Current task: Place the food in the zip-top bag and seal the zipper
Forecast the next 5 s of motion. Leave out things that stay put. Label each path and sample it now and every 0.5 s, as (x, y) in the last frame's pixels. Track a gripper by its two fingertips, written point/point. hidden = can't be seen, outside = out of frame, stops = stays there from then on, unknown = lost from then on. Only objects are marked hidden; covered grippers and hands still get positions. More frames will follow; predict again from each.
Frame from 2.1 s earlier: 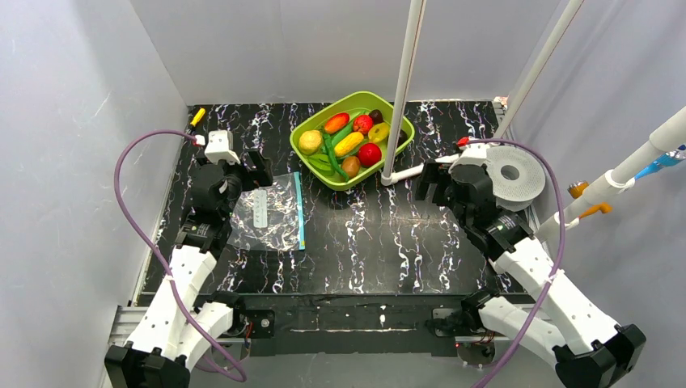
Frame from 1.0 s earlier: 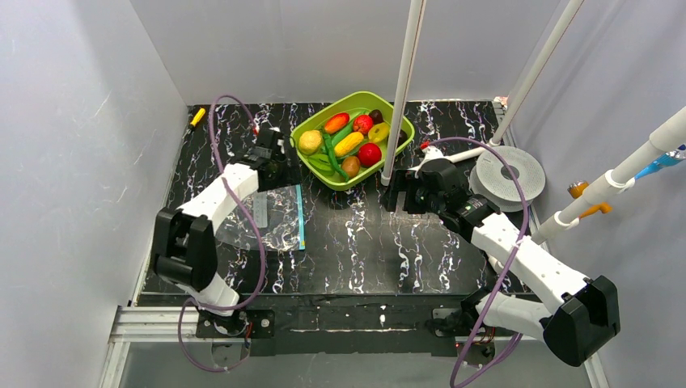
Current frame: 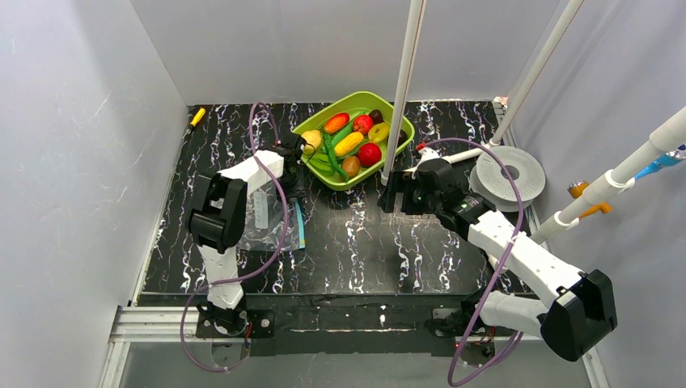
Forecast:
clear zip-top bag with blue zipper: (267, 212) (266, 208) (268, 201) (269, 197) (270, 197) (271, 196) (270, 192) (267, 181) (264, 185) (259, 186) (249, 189)
robot's left gripper: (291, 201)/(298, 201) (291, 188)/(291, 188) (287, 173)/(287, 173) (292, 174)/(292, 174) (293, 175)/(293, 175) (281, 177)/(288, 178) (274, 179)/(274, 179) (259, 174)/(260, 174) (259, 179)/(260, 179) (238, 177)/(238, 177) (243, 182)/(243, 182)
robot's right gripper: (379, 202)/(407, 202) (375, 207)/(402, 207) (321, 202)/(345, 200) (299, 192)/(315, 190) (296, 196)/(297, 196) (295, 195)/(295, 195) (300, 186)/(300, 186) (293, 190)/(293, 190) (285, 187)/(285, 187) (285, 179)/(299, 174) (291, 164)/(315, 150)

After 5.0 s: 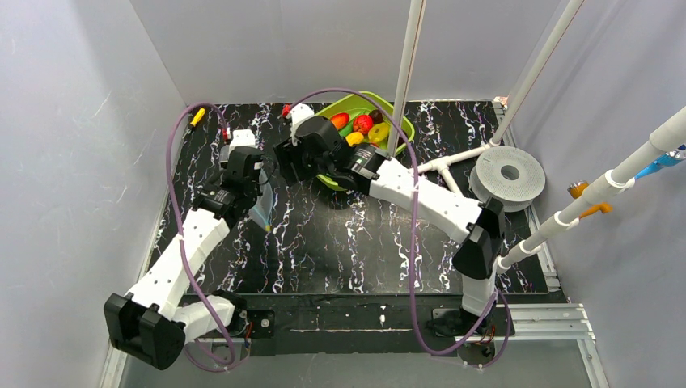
clear zip-top bag with blue zipper: (249, 189) (240, 190) (240, 191) (241, 191) (241, 191) (240, 192) (245, 196) (261, 202) (274, 209) (279, 208) (283, 206)
round brown fruit: hidden hidden (350, 166) (350, 166) (349, 168) (347, 167) (344, 164) (343, 160) (335, 174) (316, 189) (314, 190)
robot's left gripper: (244, 182)/(244, 182) (244, 183)/(244, 183) (247, 183)/(247, 183) (249, 183)/(249, 183) (250, 183)/(250, 183) (250, 183)/(250, 183) (234, 173)/(234, 173) (285, 200)/(285, 200) (306, 198)/(306, 198) (306, 194)/(306, 194) (306, 192)/(306, 192)
robot's right gripper: (280, 171)/(303, 159) (319, 144)/(344, 135) (338, 151)/(358, 142) (339, 159)/(358, 150) (340, 171)/(360, 162) (339, 168)/(356, 161) (333, 155)/(351, 148) (335, 160)/(354, 154) (324, 180)/(341, 176) (308, 193)/(323, 188) (309, 197)/(325, 193)

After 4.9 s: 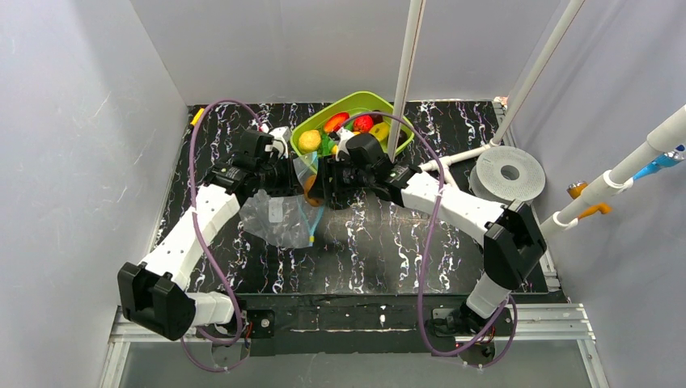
clear zip-top bag with blue zipper: (282, 206) (287, 208) (289, 206) (288, 200) (281, 196) (274, 193) (262, 191) (247, 192) (256, 198) stops
round brown fruit: (314, 190) (311, 194) (305, 214) (289, 223) (281, 215) (275, 210) (261, 213) (239, 216) (249, 225) stops
robot's left gripper: (304, 190)/(304, 190) (304, 193)/(304, 193) (298, 192)/(298, 192) (288, 189)/(288, 189) (264, 178)/(264, 178) (271, 199)/(271, 199) (233, 177)/(233, 177) (256, 184)/(256, 184) stops
robot's right gripper: (309, 194)/(325, 190) (305, 198)/(322, 194) (304, 197)/(327, 190) (311, 192)/(332, 184) (317, 192)/(339, 183) (294, 204)/(317, 192) (298, 178)/(327, 164) (323, 160)/(345, 142) (353, 151)/(372, 131) (358, 162)/(375, 142) (363, 157)/(376, 142)

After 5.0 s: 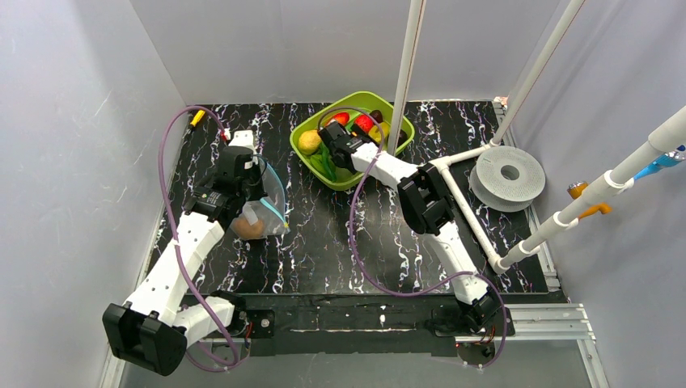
clear zip-top bag with blue zipper: (256, 200) (257, 200) (258, 200) (258, 200) (259, 199) (260, 192) (261, 189) (263, 189) (267, 192) (273, 197) (270, 200)
round brown fruit: (249, 226) (249, 226) (249, 227) (249, 227) (249, 225) (249, 216) (249, 211) (252, 213) (256, 216) (262, 222) (267, 226)
red apple: hidden hidden (332, 163) (297, 199) (284, 197) (282, 191) (285, 179) (282, 183) (281, 194) (281, 212) (277, 226)
robot's left gripper: (258, 183)/(258, 183) (260, 185)/(260, 185) (265, 186)/(265, 186) (267, 186)/(267, 186) (265, 185)/(265, 185) (267, 186)/(267, 186) (270, 186)/(270, 186) (265, 187)/(265, 187) (272, 185)/(272, 185) (273, 192)/(273, 192) (271, 195)/(271, 195)
robot's right gripper: (363, 162)/(377, 145) (350, 152)/(364, 136) (317, 169)/(339, 156) (285, 210)/(298, 203) (273, 202)/(284, 196) (280, 189)/(299, 185) (269, 179)/(288, 175) (267, 183)/(284, 180) (272, 198)/(289, 192) (281, 210)/(301, 198) (284, 210)/(305, 196)

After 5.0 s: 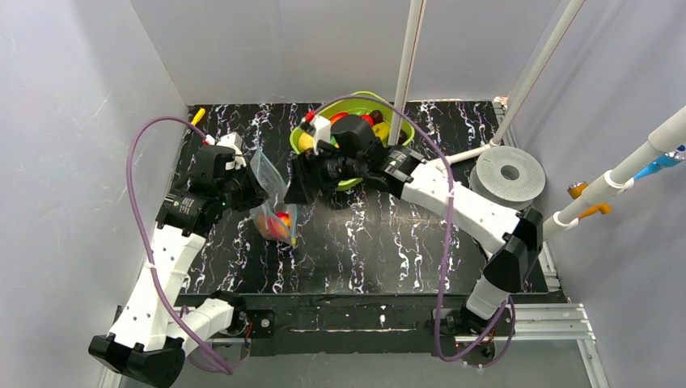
clear zip-top bag with blue zipper: (270, 200) (262, 198) (243, 203) (252, 208) (254, 209) (254, 209) (254, 209) (255, 209) (256, 210) (258, 210) (263, 209)
round brown fruit: (267, 226) (263, 223) (238, 228) (238, 229) (238, 229) (238, 229) (238, 229) (238, 229) (238, 229) (239, 231) (242, 233)
red apple: (278, 226) (266, 220) (245, 228) (254, 234) (255, 235) (256, 235) (256, 235) (257, 235) (259, 235) (262, 234) (266, 233)
green star fruit: hidden (320, 163) (320, 163) (320, 163) (320, 163) (320, 163) (320, 163) (321, 163) (325, 159) (326, 164) (316, 180)
long green chili pepper: hidden (327, 159) (327, 159) (327, 159) (327, 159) (329, 162) (331, 163) (334, 162) (342, 161) hidden hidden
robot's left gripper: (267, 194)/(267, 194) (249, 191)/(249, 191) (232, 193)/(232, 193) (263, 198)/(263, 198) (267, 199)/(267, 199) (268, 199)/(268, 199) (269, 198)/(269, 198) (269, 198)/(269, 198) (272, 198)/(272, 198) (277, 196)/(277, 196) (279, 194)/(279, 194)
robot's right gripper: (285, 199)/(306, 184) (305, 153)/(335, 140) (309, 144)/(332, 136) (307, 145)/(318, 139) (309, 155)/(319, 149) (311, 158)/(323, 150) (316, 166)/(332, 155) (322, 171)/(336, 161) (319, 157)/(334, 146) (316, 171)/(334, 164) (294, 204)/(307, 197)

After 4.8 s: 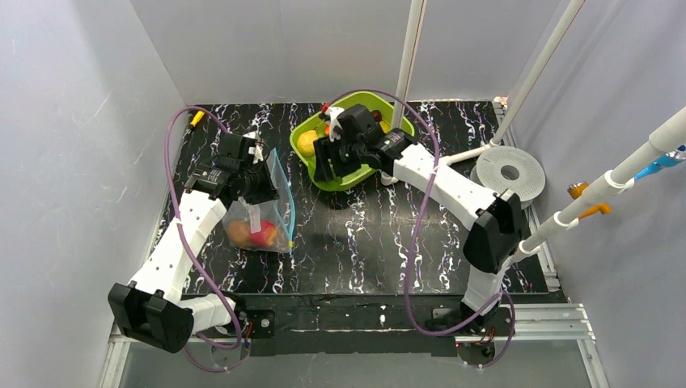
clear zip-top bag with blue zipper: (260, 209) (265, 208) (271, 208) (279, 210) (277, 210) (270, 207) (259, 203) (254, 204) (246, 210) stops
round brown fruit: (239, 233) (246, 233) (254, 235) (266, 242) (264, 239) (262, 237) (256, 232) (250, 228) (241, 228) stops
red apple: (264, 234) (269, 232) (277, 232) (289, 232) (285, 238) (280, 234) (265, 227) (253, 227) (243, 232) stops
green star fruit: (324, 173) (309, 188) (298, 200) (300, 203) (270, 213) (260, 213) (257, 207) (260, 203) (251, 209) stops
robot's left gripper: (278, 195)/(278, 195) (280, 194)/(280, 194) (278, 195)/(278, 195) (287, 194)/(287, 194) (288, 195)/(288, 195) (285, 194)/(285, 194) (259, 189)/(259, 189) (239, 186)/(239, 186) (234, 191)/(234, 191) (226, 194)/(226, 194) (228, 195)/(228, 195)
robot's right gripper: (315, 177)/(333, 170) (290, 206)/(303, 199) (285, 205)/(300, 201) (289, 194)/(307, 191) (286, 192)/(311, 186) (289, 188)/(314, 180) (294, 176)/(318, 163) (293, 139)/(324, 131) (292, 129)/(321, 129) (293, 125)/(319, 132) (296, 130)/(320, 142)

